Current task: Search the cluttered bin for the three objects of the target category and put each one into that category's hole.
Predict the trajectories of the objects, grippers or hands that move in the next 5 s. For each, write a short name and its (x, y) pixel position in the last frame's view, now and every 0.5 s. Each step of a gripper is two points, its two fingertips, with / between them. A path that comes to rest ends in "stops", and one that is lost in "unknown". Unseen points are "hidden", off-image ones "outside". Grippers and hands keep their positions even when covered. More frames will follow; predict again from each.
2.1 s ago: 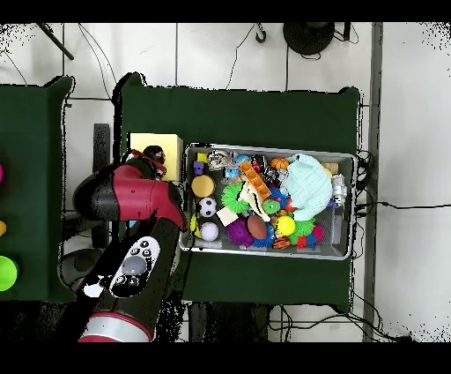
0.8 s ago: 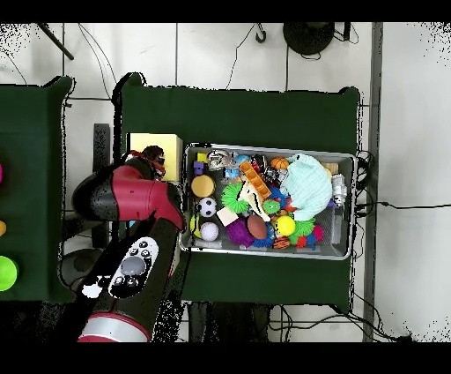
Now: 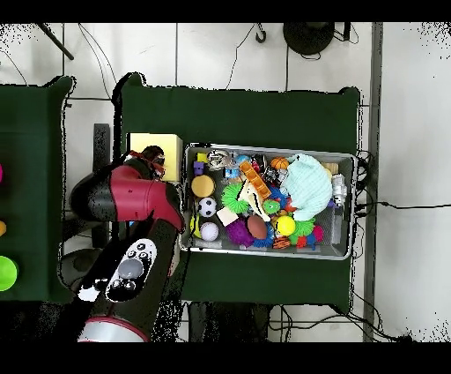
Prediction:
gripper: (152, 152)/(163, 158) (148, 156)/(159, 162) (153, 158)/(153, 158) (150, 154)/(150, 154) (150, 155)/(150, 155) (159, 152)/(159, 152) (186, 150)/(186, 150) (207, 156)/(207, 156) (233, 158)/(233, 158) (268, 165)/(268, 165) (287, 173)/(287, 173)

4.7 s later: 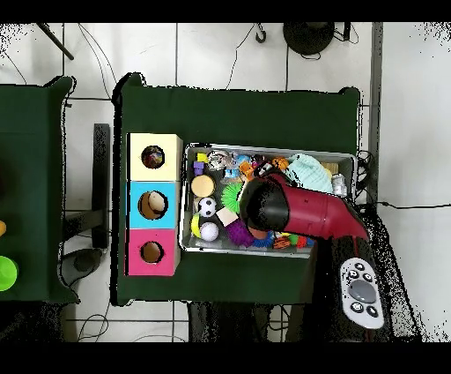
crushed black and silver can: hidden (274, 176) (278, 171) (282, 161) (284, 157) (282, 157) (278, 157) (272, 157) stops
gripper: (279, 168)/(279, 168) (291, 176)/(291, 176) (289, 184)/(289, 184) (300, 169)/(300, 169) (301, 166)/(301, 166) (302, 163)/(302, 163) (297, 166)/(297, 166) (287, 170)/(287, 170) (282, 173)/(282, 173) (281, 174)/(281, 174) (277, 177)/(277, 177)

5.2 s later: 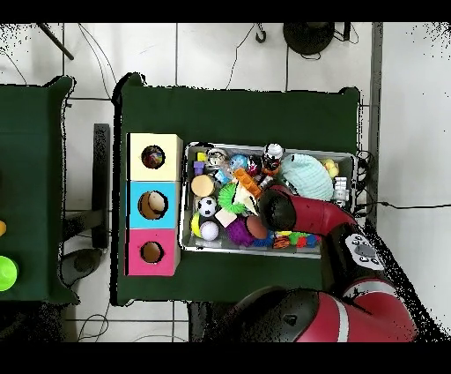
light blue cloth: (307, 184) (300, 185) stops
long orange toy brick: (249, 184) (239, 190) (237, 191) (236, 192) (233, 194) (232, 195) (229, 196) (228, 197) (227, 199) (221, 204) (216, 213)
cream cloth: (246, 198) (237, 201) (236, 202) (234, 203) (231, 204) (229, 205) (228, 205) (227, 205) (226, 205) (227, 202) (231, 201)
green spiky ball: (232, 198) (224, 201) (223, 201) (222, 201) (220, 202) (219, 202) (218, 201) stops
gripper: (274, 179)/(274, 179) (263, 184)/(263, 184) (261, 185)/(261, 185) (259, 188)/(259, 188) (257, 194)/(257, 194) (256, 198)/(256, 198) (252, 201)/(252, 201) (249, 202)/(249, 202) (248, 206)/(248, 206) (242, 208)/(242, 208) (245, 215)/(245, 215)

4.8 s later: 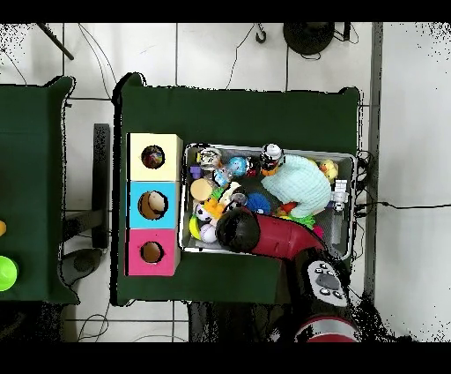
long orange toy brick: (216, 210) (217, 218) (218, 226) (219, 231) stops
cream cloth: (229, 200) (235, 203) (242, 209) (246, 211) stops
yellow smiley ball: hidden (285, 226) (285, 226) (285, 226) (292, 221) (301, 215) (310, 208) (321, 195) (327, 181) (328, 172) (326, 169)
green spiky ball: (302, 226) (302, 226) (302, 226) (302, 226) (309, 224) (317, 222) (318, 221) hidden hidden (312, 225) (310, 225)
blue spiky ball: (259, 204) (262, 202) (266, 199) (268, 197) stops
gripper: (243, 213)/(243, 213) (250, 220)/(250, 220) (263, 228)/(265, 230) (275, 237)/(285, 245) (287, 228)/(297, 235) (296, 217)/(306, 224) (301, 211)/(312, 218) (316, 196)/(328, 204) (324, 178)/(336, 185) (326, 165)/(339, 172) (323, 161)/(336, 167)

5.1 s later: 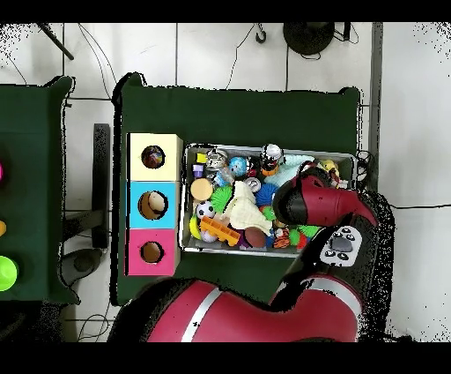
light blue cloth: (298, 178) (298, 178) (297, 178) (297, 178) (297, 178) (297, 178) (296, 180) (290, 183) (275, 188) (265, 191) (258, 191)
cream cloth: (247, 210) (247, 210) (247, 210) (247, 210) (247, 210) (247, 210) (247, 210) (245, 210) (243, 211) (240, 212) (237, 212)
yellow smiley ball: (326, 169) (326, 169) (328, 170) (328, 170) (328, 170) (328, 169) (328, 168) (316, 168) (312, 169) stops
gripper: (323, 161)/(335, 167) (319, 165)/(331, 171) (315, 160)/(327, 166) (316, 160)/(327, 168) (317, 162)/(317, 162) (315, 164)/(315, 164) (311, 166)/(311, 166) (293, 172)/(293, 172) (263, 192)/(263, 192) (245, 199)/(245, 199) (244, 198)/(244, 198)

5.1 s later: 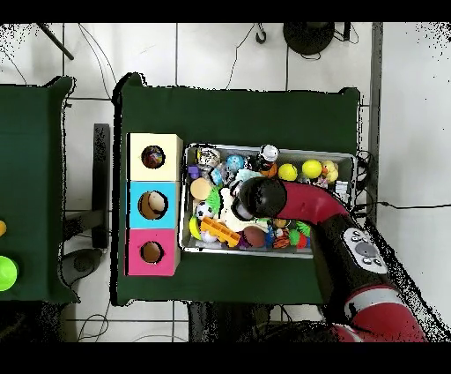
light blue cloth: (256, 191) (248, 190) (253, 189) (265, 190) (276, 190) (279, 190) (281, 191) (282, 191) (279, 191) stops
green spiky ball: (302, 226) (300, 227) (301, 227) (309, 224) stops
gripper: (242, 196)/(243, 197) (236, 194)/(248, 200) (251, 194)/(262, 201) (271, 188)/(282, 196) (292, 182)/(302, 191) (304, 177)/(315, 187) (315, 169)/(325, 178) (318, 165)/(329, 174) (312, 175)/(322, 184) (306, 182)/(316, 190) (308, 182)/(318, 190)

